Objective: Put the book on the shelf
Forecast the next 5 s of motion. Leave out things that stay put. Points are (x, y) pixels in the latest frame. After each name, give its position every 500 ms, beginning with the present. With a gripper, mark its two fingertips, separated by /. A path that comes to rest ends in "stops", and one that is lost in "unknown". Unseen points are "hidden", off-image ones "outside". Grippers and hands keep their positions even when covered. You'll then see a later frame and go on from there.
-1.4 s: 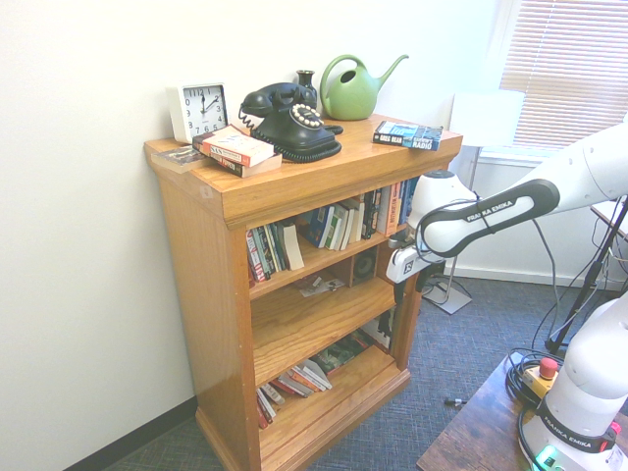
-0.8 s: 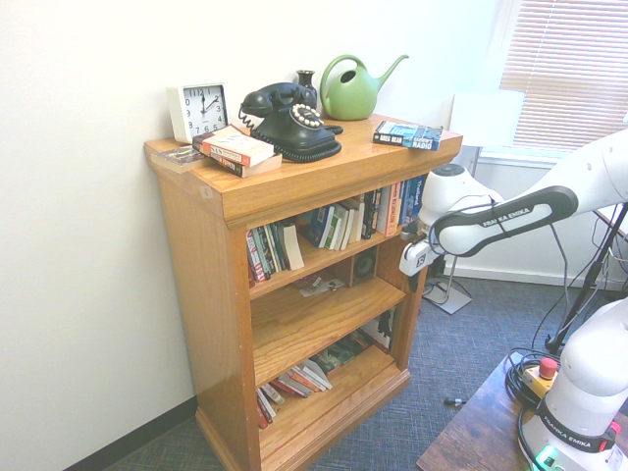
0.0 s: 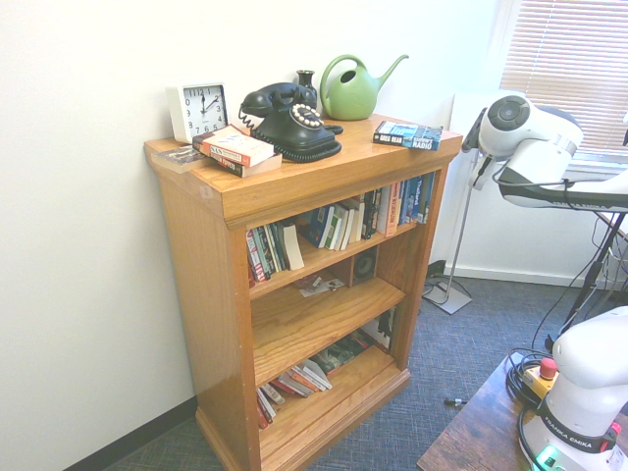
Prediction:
blue Greg Bear paperback book: (407, 135) (407, 135) (407, 135) (407, 135) (407, 135) (407, 135) (409, 135) (410, 135) (419, 136) (427, 172) (418, 215)
Franka robot gripper: (463, 177)/(469, 148) (451, 163)/(456, 131) (441, 160)/(444, 127) (433, 161)/(437, 128) (430, 158)/(434, 126) (428, 154)/(432, 124) (429, 149)/(432, 128) (430, 144)/(432, 131) (432, 144)/(436, 133) (437, 181)/(442, 171) (426, 226)/(432, 217)

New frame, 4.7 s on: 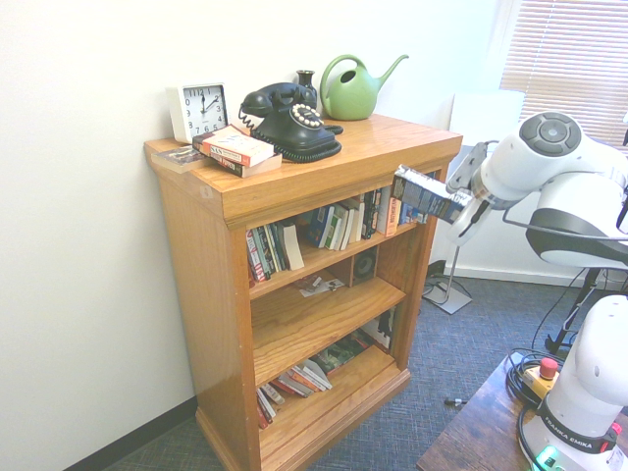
blue Greg Bear paperback book: (430, 195) (410, 228) (375, 239) (359, 237) (345, 240) (334, 240) (322, 241) (316, 241) (314, 241) (310, 242) (307, 243)
Franka robot gripper: (439, 206)/(444, 196) (417, 239)/(424, 231) (383, 249)/(391, 243) (366, 246)/(374, 240) (350, 248)/(358, 242) (335, 246)/(343, 240) (321, 246)/(329, 241) (315, 247)/(323, 242) (313, 248)/(320, 242) (309, 249)/(317, 243) (306, 251)/(313, 245)

